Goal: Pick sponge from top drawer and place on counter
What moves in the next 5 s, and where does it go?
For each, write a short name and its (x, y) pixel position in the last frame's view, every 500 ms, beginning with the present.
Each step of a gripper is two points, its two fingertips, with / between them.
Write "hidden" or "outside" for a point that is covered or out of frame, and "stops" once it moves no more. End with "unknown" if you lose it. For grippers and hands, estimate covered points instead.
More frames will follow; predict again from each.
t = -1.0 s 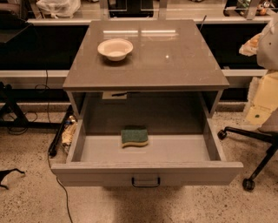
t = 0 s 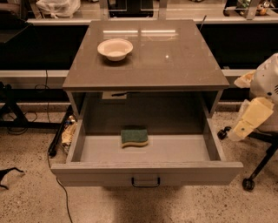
robot gripper with yellow fingers: (235, 83)/(232, 138) (218, 97)/(214, 143) (215, 98)/(211, 143) (191, 102)/(190, 144) (173, 107)/(173, 145) (168, 107)/(166, 145) (162, 108)/(161, 147) (150, 108)/(153, 149) (138, 110)/(145, 153) (132, 113)/(141, 157) (128, 117)/(137, 158)

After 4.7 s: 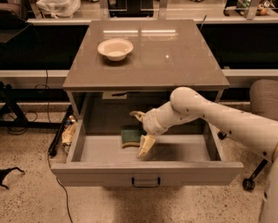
green and yellow sponge: (135, 138) (135, 138) (135, 138) (136, 136) (140, 132) (155, 124) (174, 120) (179, 112) (185, 92) (185, 68) (171, 47)
robot gripper with yellow fingers: (130, 114)/(139, 158) (127, 118)/(136, 157) (125, 123)/(133, 157) (127, 126)/(130, 145) (132, 121)/(135, 139) (147, 113)/(150, 133) (166, 108)/(169, 129) (171, 100)/(173, 122) (178, 79)/(178, 102) (178, 55)/(177, 78) (166, 36)/(163, 58)

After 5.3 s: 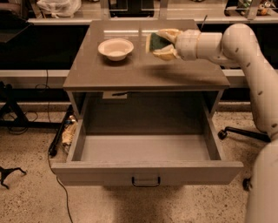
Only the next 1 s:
green and yellow sponge: (160, 43) (153, 46) (153, 58)
robot gripper with yellow fingers: (156, 33)/(153, 53) (150, 30)/(146, 53) (154, 27)/(146, 59)

